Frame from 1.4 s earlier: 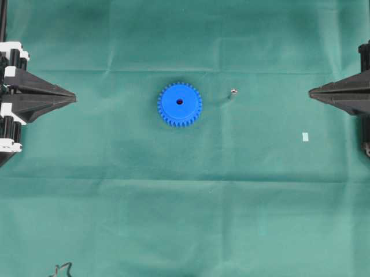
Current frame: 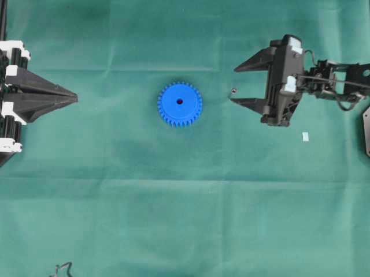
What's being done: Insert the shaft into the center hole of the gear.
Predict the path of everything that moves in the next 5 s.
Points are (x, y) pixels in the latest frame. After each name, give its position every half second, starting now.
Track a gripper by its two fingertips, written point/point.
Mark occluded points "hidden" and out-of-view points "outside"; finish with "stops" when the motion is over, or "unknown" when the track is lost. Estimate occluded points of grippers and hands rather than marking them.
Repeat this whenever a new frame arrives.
small metal shaft: (233, 92) (233, 91) (234, 91) (235, 89) (238, 84) (218, 86) (190, 90) (181, 94) (180, 96) (179, 94) (179, 98)
right gripper: (234, 70)/(230, 99) (233, 75)/(231, 96) (232, 80)/(232, 92) (233, 82)/(233, 91) (236, 78)/(236, 85) (215, 81)/(215, 89) (187, 85)/(187, 94) (177, 89)/(177, 98) (176, 91)/(176, 100) (175, 88)/(175, 97) (175, 93)/(175, 102)

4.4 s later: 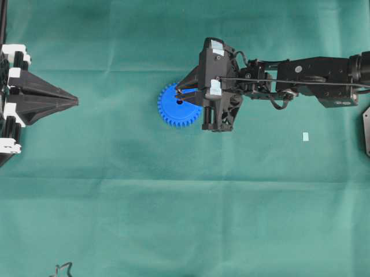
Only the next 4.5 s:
small metal shaft: (179, 93) (180, 98) stops
right gripper: (175, 88)/(175, 96) (176, 93)/(176, 102) (175, 96)/(175, 104) (174, 95)/(174, 104) (177, 81)/(175, 108) (190, 70)/(187, 102) (241, 64)/(240, 100) (269, 71)/(269, 109) (277, 85)/(279, 124) (282, 93)/(284, 132)

